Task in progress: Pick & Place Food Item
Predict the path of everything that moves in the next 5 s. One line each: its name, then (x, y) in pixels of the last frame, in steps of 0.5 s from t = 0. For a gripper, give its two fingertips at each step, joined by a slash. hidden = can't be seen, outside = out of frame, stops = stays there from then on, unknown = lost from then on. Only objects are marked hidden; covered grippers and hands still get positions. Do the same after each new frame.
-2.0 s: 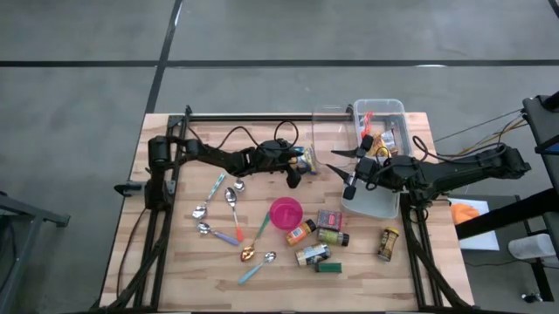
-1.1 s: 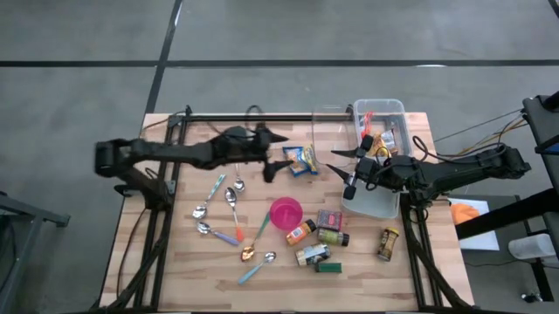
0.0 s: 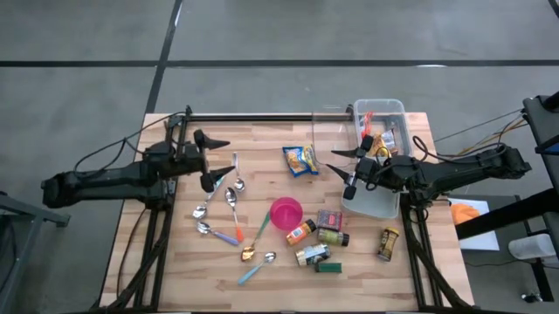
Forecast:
robot's left gripper: (230, 143)/(235, 166) (231, 144)/(235, 167) (231, 150)/(236, 172) (231, 150)/(236, 172) (231, 150)/(236, 172) (231, 150)/(236, 173) (231, 153)/(235, 175) (230, 165)/(233, 186) (225, 175)/(228, 195) stops
robot's right gripper: (326, 164)/(331, 152) (326, 164)/(331, 152) (326, 164)/(331, 152) (326, 164)/(331, 152) (321, 167)/(325, 156) (298, 178)/(301, 167) (293, 178)/(296, 168) (291, 180)/(295, 167) (294, 182)/(298, 164) stops

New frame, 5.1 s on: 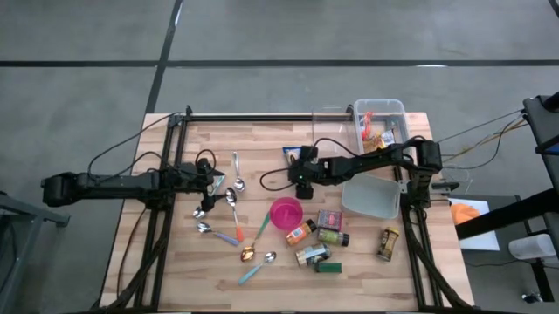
blue snack bag: (300, 160) (300, 160) (300, 160) (298, 162) (295, 166) (309, 150) (341, 125) (367, 107) (370, 114) (369, 120) (371, 120)
robot's right gripper: (295, 178)/(297, 161) (296, 175)/(297, 165) (296, 170)/(296, 169) (294, 166)/(294, 165) (299, 156)/(299, 156) (310, 142)/(310, 142) (349, 114)/(349, 114) (386, 103)/(387, 103) (386, 114)/(386, 114) (380, 120)/(380, 120) (375, 121)/(384, 121)

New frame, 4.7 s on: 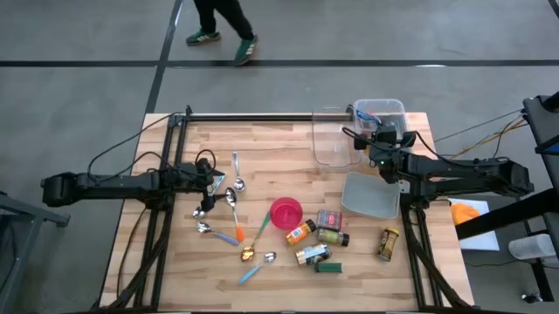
blue snack bag: (369, 120) (371, 120) (374, 117) (377, 113) stops
robot's right gripper: (379, 121)/(380, 121) (374, 120)/(389, 120) (370, 112)/(388, 111) (358, 114)/(374, 109) (333, 135)/(344, 125) (325, 153)/(330, 138) (324, 159)/(328, 144) (314, 181)/(317, 164) (310, 191)/(312, 173) (317, 213)/(319, 196) (325, 229)/(326, 211)

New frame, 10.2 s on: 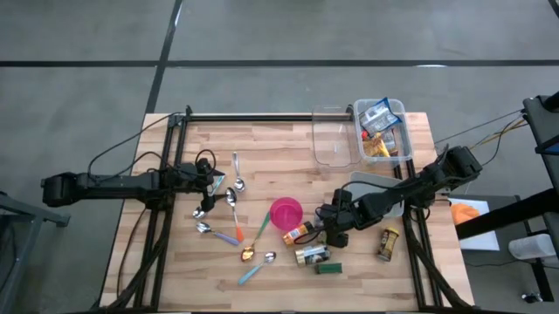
red spice tin: (327, 221) (327, 221) (327, 221) (327, 221) hidden hidden hidden hidden hidden (324, 138) (323, 138)
robot's right gripper: (324, 228)/(328, 211) (325, 227)/(328, 212) (325, 227)/(328, 212) (325, 227)/(328, 212) (322, 220)/(326, 205) (314, 188)/(322, 175) (320, 140)/(332, 131) (321, 124)/(334, 119) stops

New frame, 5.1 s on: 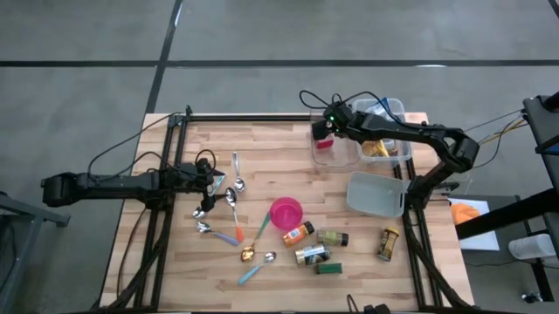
green herb jar with black cap: (333, 238) (333, 238) (333, 238) (333, 238) (333, 238) (333, 238) (332, 238) (331, 238) (330, 237) (328, 224) (325, 212)
robot's right gripper: (321, 125)/(336, 122) (310, 118)/(325, 112) (293, 151)/(305, 136) (315, 199)/(324, 182) (333, 234)/(338, 215) (334, 248)/(339, 230) (337, 248)/(343, 231) (338, 249)/(343, 232) (339, 245)/(342, 235) (339, 246)/(342, 235) (328, 226)/(333, 217)

